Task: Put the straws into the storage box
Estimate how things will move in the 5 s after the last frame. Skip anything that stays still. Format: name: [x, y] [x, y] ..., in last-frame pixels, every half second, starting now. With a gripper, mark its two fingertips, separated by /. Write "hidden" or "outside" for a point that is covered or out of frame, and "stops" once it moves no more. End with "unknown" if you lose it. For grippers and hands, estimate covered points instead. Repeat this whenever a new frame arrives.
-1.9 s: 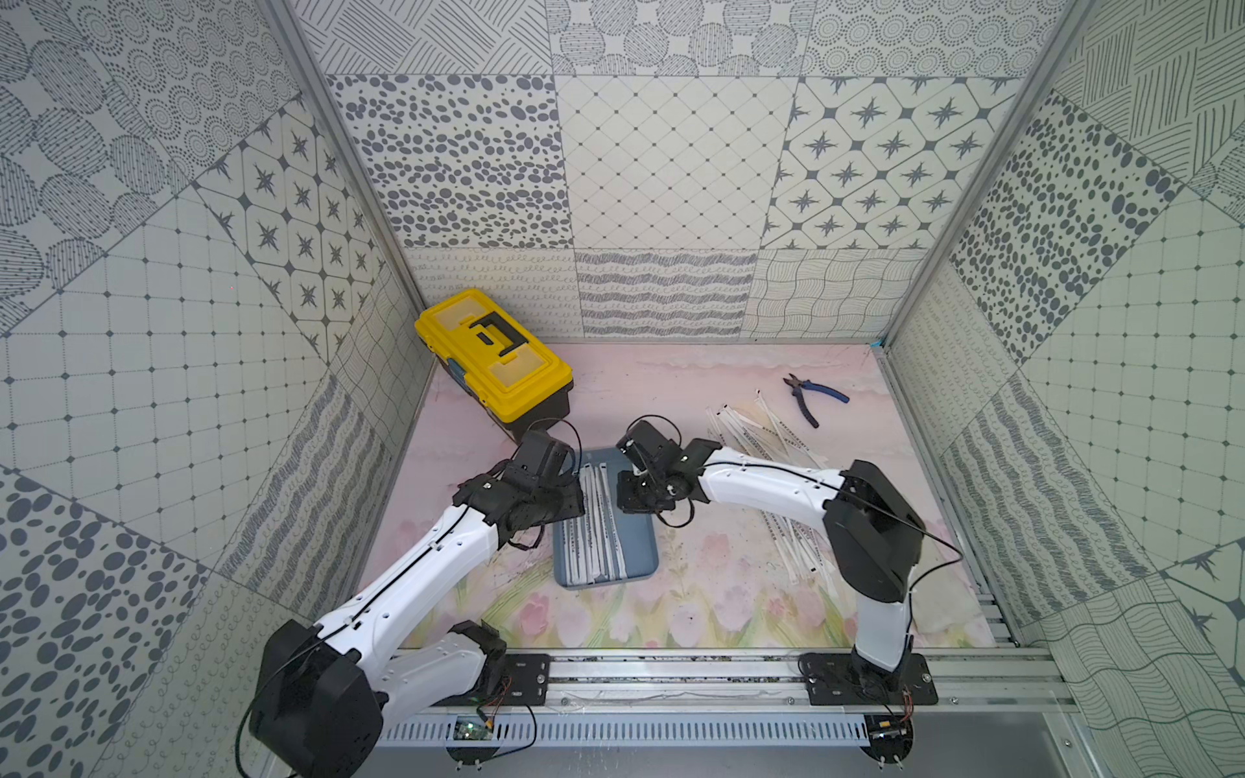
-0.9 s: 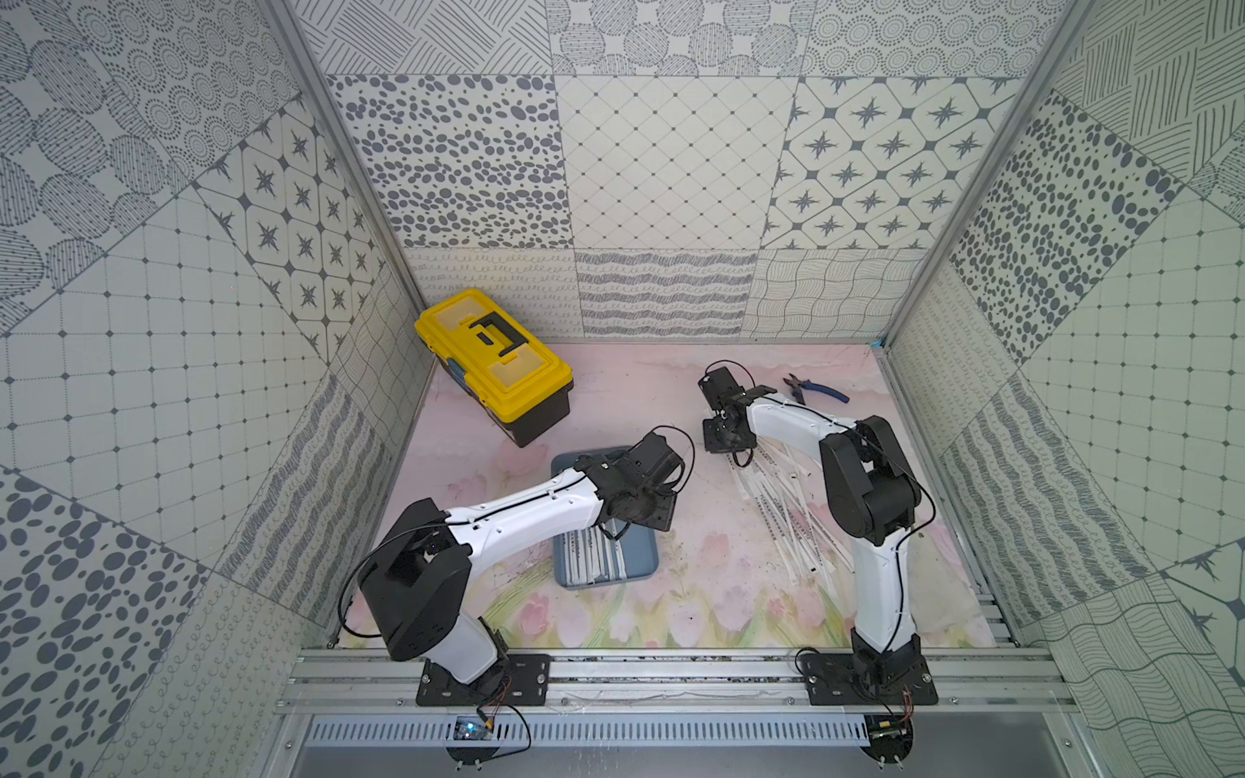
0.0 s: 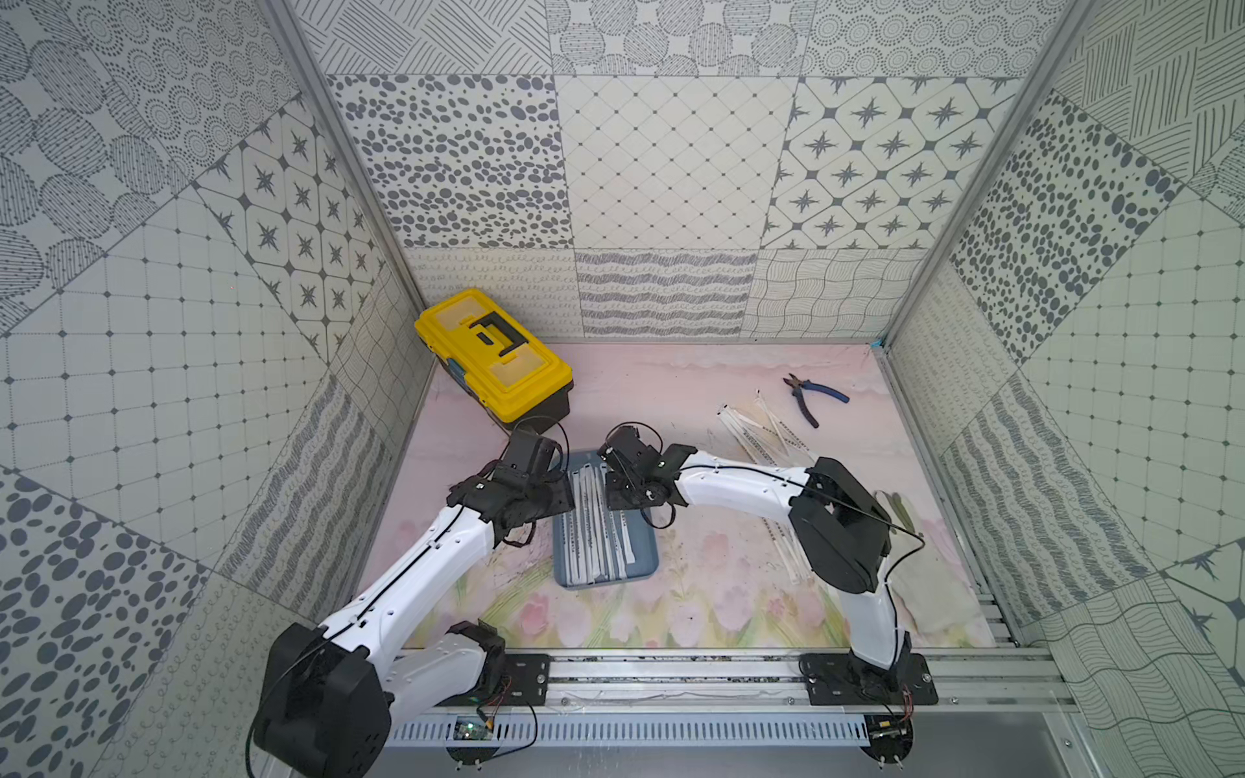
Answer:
white wrapped straw: [776, 533] hidden [776, 533] [776, 533] [776, 533] [771, 530] [770, 529] [747, 521] [628, 498] [621, 517] [619, 517]
left gripper: [564, 506]/[568, 494] [566, 507]/[570, 496] [569, 505]/[573, 493] [619, 508]/[622, 496] [673, 527]/[679, 515] [655, 527]/[661, 515] [633, 524]/[637, 512] [619, 519]/[623, 507] [578, 512]/[582, 500] [578, 513]/[582, 502] [594, 511]/[598, 499]
right gripper: [611, 504]/[617, 504] [609, 505]/[617, 505] [609, 504]/[618, 504] [690, 475]/[701, 475] [747, 523]/[759, 523] [732, 520]/[744, 520] [739, 512]/[749, 512] [736, 506]/[743, 506] [626, 502]/[632, 502] [619, 504]/[628, 504] [676, 486]/[687, 487]

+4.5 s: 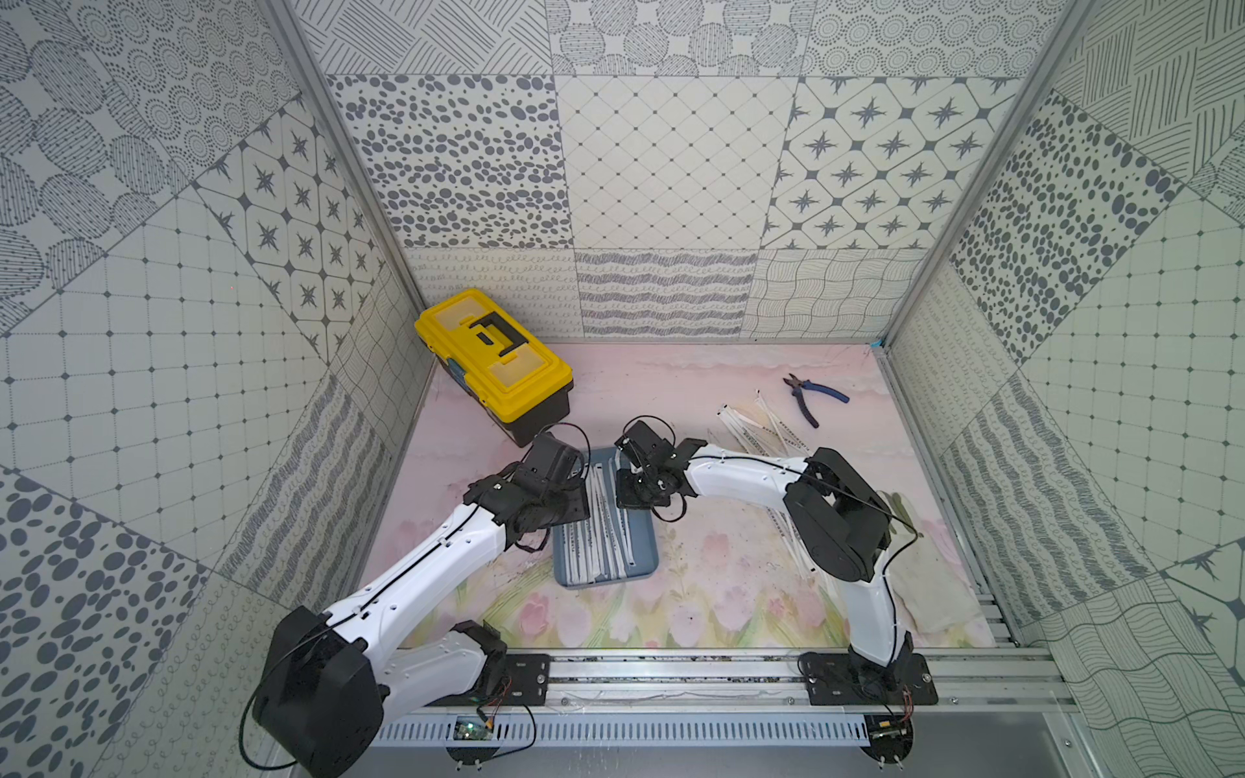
white wrapped straw: [784, 521] [784, 521] [775, 521] [761, 519] [719, 518] [704, 517] [671, 516] [629, 518] stops
white wrapped straw: [792, 525] [792, 525] [782, 525] [765, 525] [715, 524] [692, 523] [691, 523] [691, 523] [691, 523] [691, 523] [681, 519]
white wrapped straw: [802, 533] [802, 533] [794, 535] [782, 539] [773, 537] stops
left gripper: [578, 513]/[582, 502] [594, 511]/[598, 499] [626, 517]/[630, 505] [667, 529]/[673, 517] [635, 524]/[640, 512] [616, 520]/[620, 509] [594, 516]/[598, 504] [574, 512]/[578, 501] [582, 516]/[586, 504] [606, 523]/[610, 511] [616, 525]/[620, 513]
right gripper: [619, 504]/[628, 504] [676, 486]/[687, 487] [718, 487]/[728, 488] [751, 502]/[759, 502] [715, 498]/[722, 498] [701, 498]/[707, 498] [666, 497]/[672, 497] [622, 497]/[629, 497] [632, 501]/[641, 501] [667, 500]/[675, 500] [678, 497]/[684, 497]

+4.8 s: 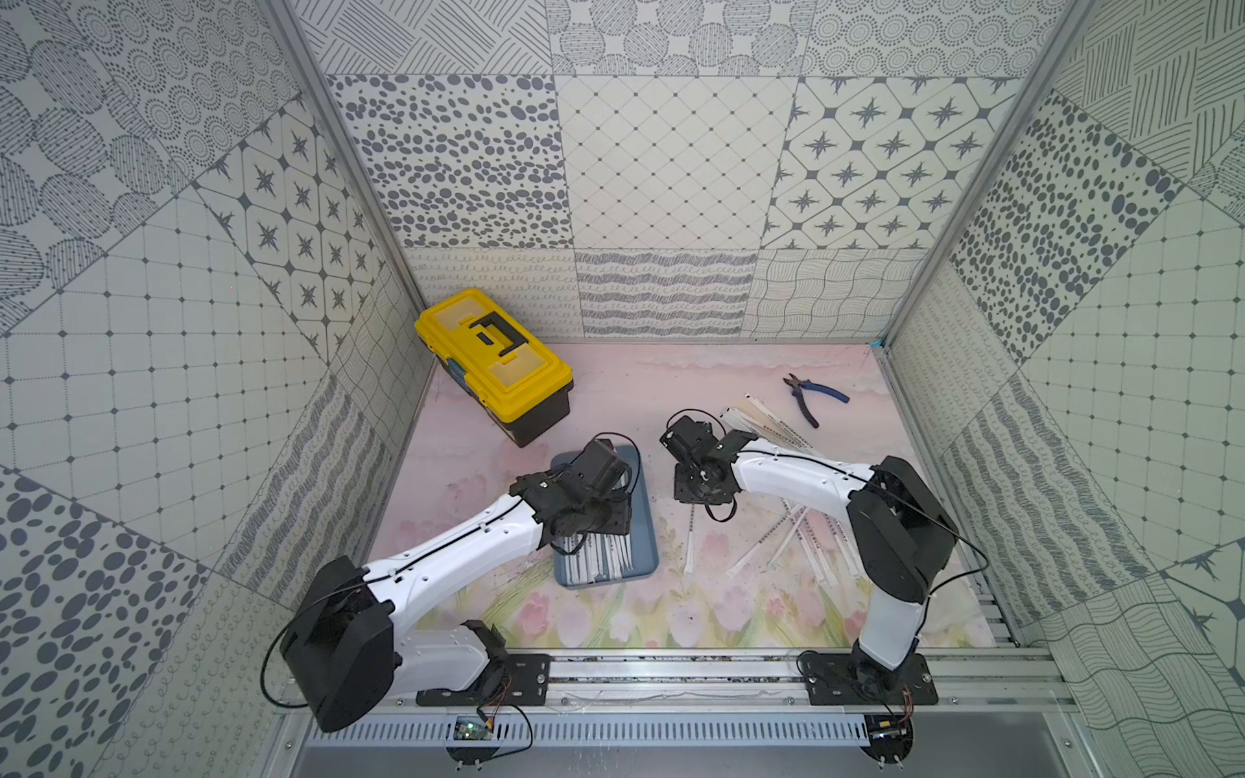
white wrapped straw: [691, 523] [667, 513] [645, 512] [631, 519] stops
white wrapped straw: [768, 537] [768, 537] [768, 537] [768, 537] [768, 537] [768, 537] [768, 537] [710, 528] [637, 516] stops
left gripper: [621, 527]/[624, 515] [608, 522]/[612, 511] [596, 520]/[600, 508] [589, 521]/[593, 510] [604, 525]/[608, 513] [639, 534]/[646, 522] [675, 543]/[683, 531] [624, 529]/[630, 518] [586, 523]/[590, 512] [588, 521]/[592, 510] [617, 523]/[621, 512]
right gripper: [689, 500]/[694, 500] [663, 493]/[669, 493] [638, 494]/[645, 494] [623, 502]/[631, 502] [645, 507]/[654, 507] [705, 519]/[714, 521] [765, 531]/[774, 535] [705, 510]/[711, 510] [629, 499]/[636, 499] [631, 503]/[640, 503] [700, 510]/[709, 512]

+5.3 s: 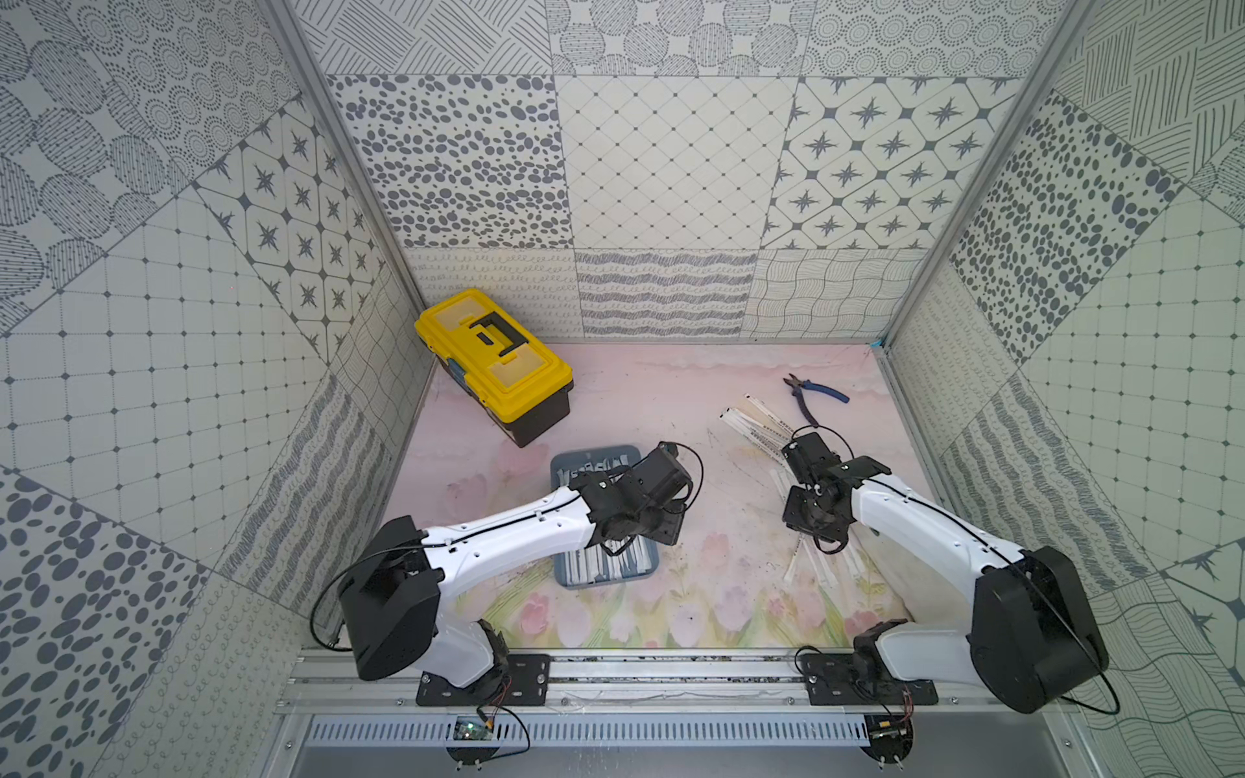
white wrapped straw: [800, 543] [800, 543] [800, 543] [683, 506] [644, 510] [626, 519] stops
left gripper: [667, 539]/[673, 527] [677, 545]/[683, 533] [670, 538]/[676, 526] [598, 508]/[603, 497] [572, 507]/[576, 495] [561, 508]/[565, 497] [571, 503]/[575, 492] [575, 504]/[579, 493] [587, 510]/[591, 498] [630, 526]/[634, 514] [657, 536]/[663, 524]
right gripper: [796, 527]/[805, 531] [794, 523]/[803, 527] [795, 525]/[802, 527] [678, 490]/[684, 490] [638, 493]/[645, 493] [620, 497]/[628, 497] [616, 484]/[625, 484] [615, 484]/[624, 484] [647, 489]/[656, 489] [760, 502]/[770, 502] [780, 527]/[790, 527]

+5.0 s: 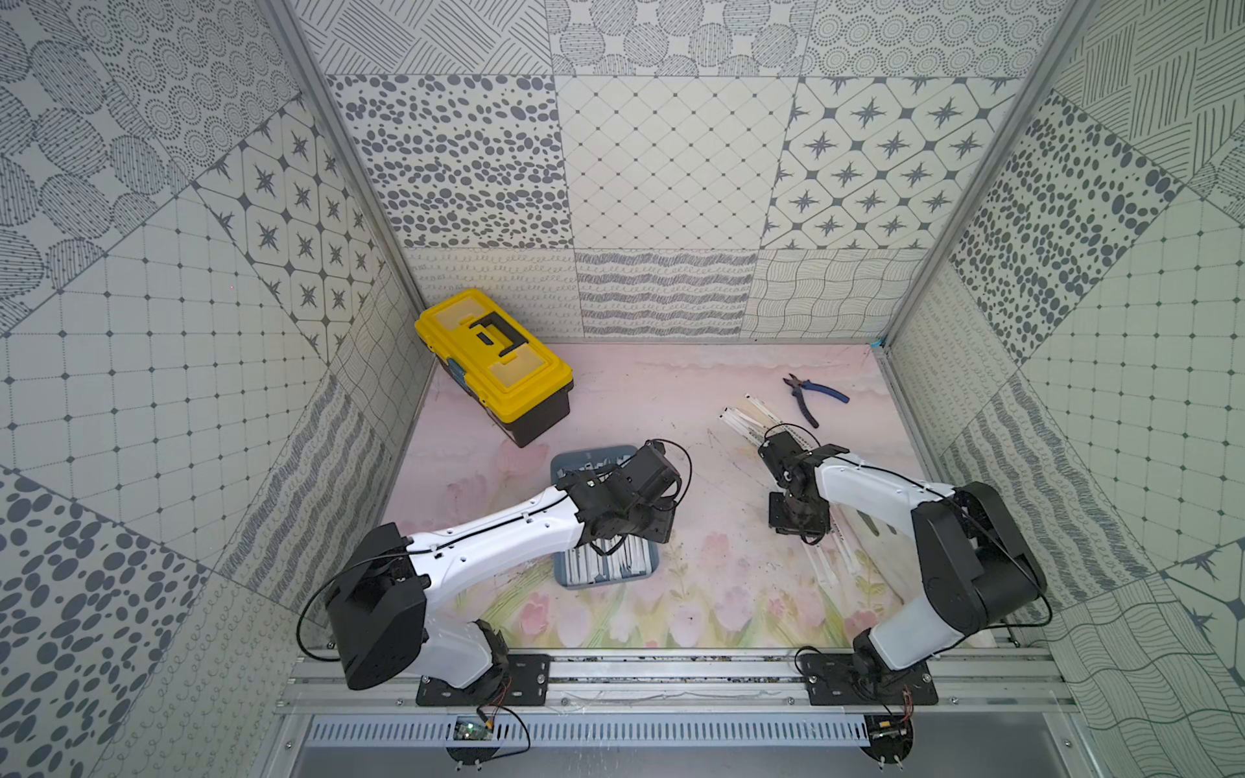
white wrapped straw: [821, 547] [821, 547] [821, 547] [821, 547] [821, 547] [821, 547] [821, 547] [815, 546] [759, 537] [612, 517] [568, 530]
left gripper: [659, 537]/[665, 525] [626, 525]/[630, 513] [617, 523]/[621, 512] [554, 502]/[558, 490] [531, 506]/[535, 494] [541, 506]/[545, 494] [589, 509]/[593, 497] [665, 528]/[671, 516] [636, 519]/[641, 507] [551, 503]/[555, 492] [530, 509]/[534, 497]
right gripper: [780, 527]/[790, 527] [780, 521]/[790, 521] [782, 512]/[788, 512] [640, 488]/[646, 488] [554, 517]/[560, 517] [577, 511]/[587, 511] [699, 486]/[709, 488] [796, 508]/[805, 510] [755, 505]/[761, 505] [605, 489]/[612, 489] [563, 508]/[573, 508]

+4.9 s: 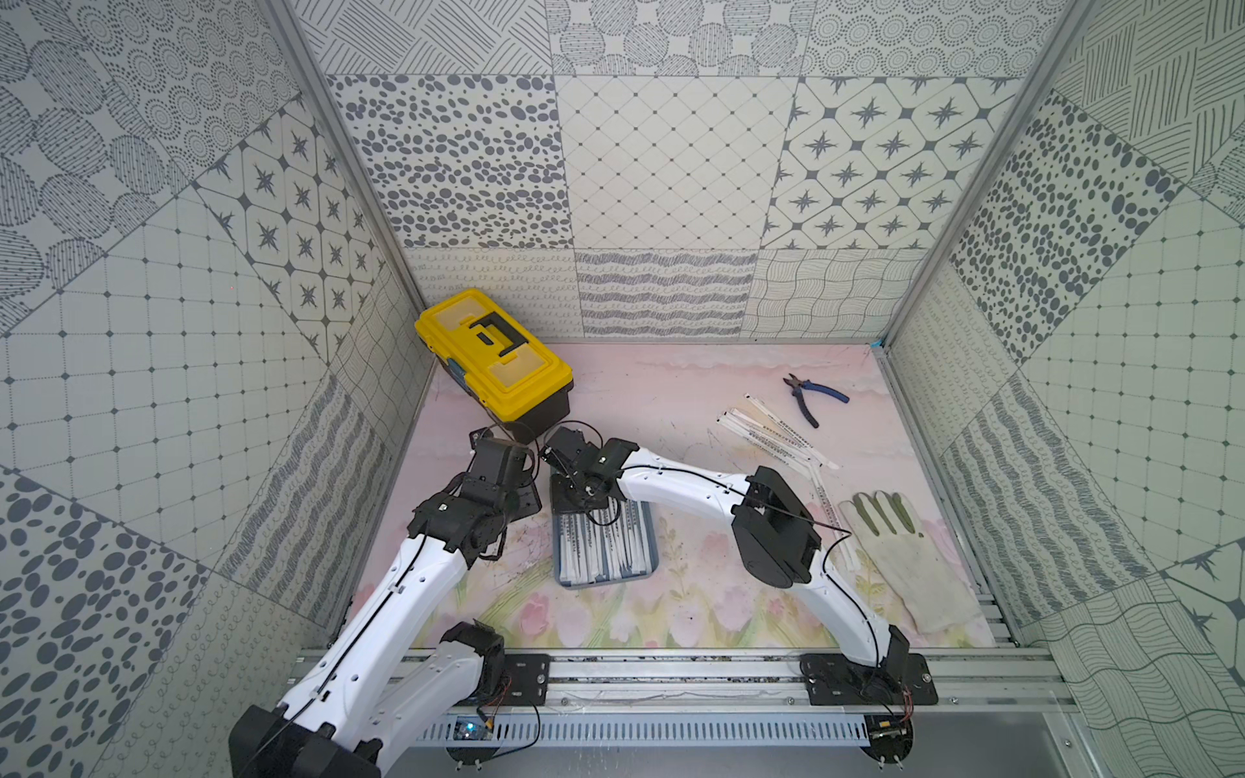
white wrapped straw: [838, 529] hidden hidden [832, 527] [775, 525] [739, 526] [731, 526] [724, 525] [725, 534] [641, 528] [587, 526]
left gripper: [529, 510]/[533, 498] [535, 505]/[539, 494] [599, 513]/[604, 501] [662, 523]/[668, 511] [656, 523]/[662, 511] [634, 519]/[639, 507] [620, 516]/[623, 505] [612, 515]/[616, 504] [604, 513]/[608, 501] [564, 506]/[568, 494] [536, 508]/[540, 496]
right gripper: [558, 508]/[568, 508] [582, 509]/[592, 509] [698, 503]/[708, 505] [808, 498]/[817, 501] [774, 509]/[780, 510] [748, 505]/[755, 506] [741, 503]/[749, 506] [735, 506]/[742, 510] [729, 509]/[735, 512] [638, 499]/[644, 499] [578, 501]/[587, 501]

